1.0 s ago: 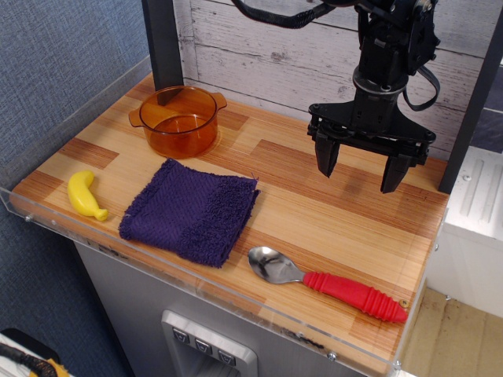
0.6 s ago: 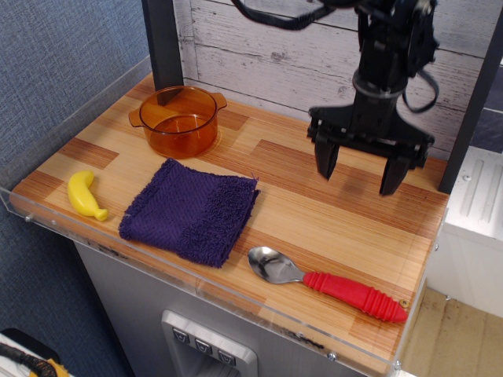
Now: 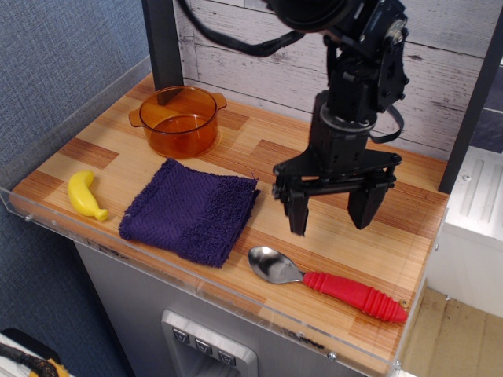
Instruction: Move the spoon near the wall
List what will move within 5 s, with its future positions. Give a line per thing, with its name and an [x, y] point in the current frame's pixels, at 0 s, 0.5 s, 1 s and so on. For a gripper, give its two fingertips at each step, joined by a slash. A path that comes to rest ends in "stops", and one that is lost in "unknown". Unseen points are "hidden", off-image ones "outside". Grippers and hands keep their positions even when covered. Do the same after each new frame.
spoon with red handle: [327, 284] [327, 284] [327, 284] [328, 283] [331, 279] [329, 274] [332, 238] [336, 193] [340, 177] [337, 175] [334, 175]
black robot gripper: [299, 234]/[360, 228] [310, 284]/[351, 253] [337, 316]/[358, 272] [345, 322]/[360, 282] [351, 312]/[358, 288] [349, 305]/[357, 282] [348, 269]/[363, 250] [336, 222]/[365, 212] [332, 203]/[365, 200] [320, 201]/[352, 201] [314, 200]/[351, 202]

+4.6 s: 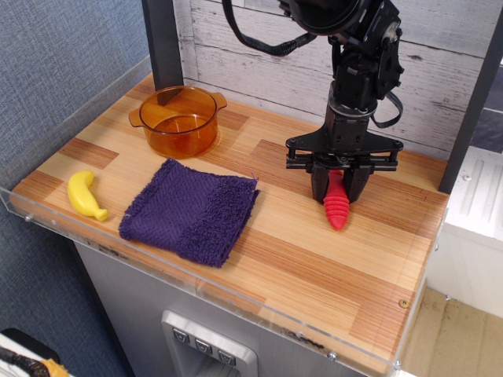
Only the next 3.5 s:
black robot gripper: [319, 202]/[351, 202] [313, 200]/[351, 202] [307, 198]/[351, 202] [299, 193]/[351, 199] [277, 188]/[334, 199] [240, 203]/[298, 220] [214, 229]/[274, 249] [201, 238]/[264, 260]

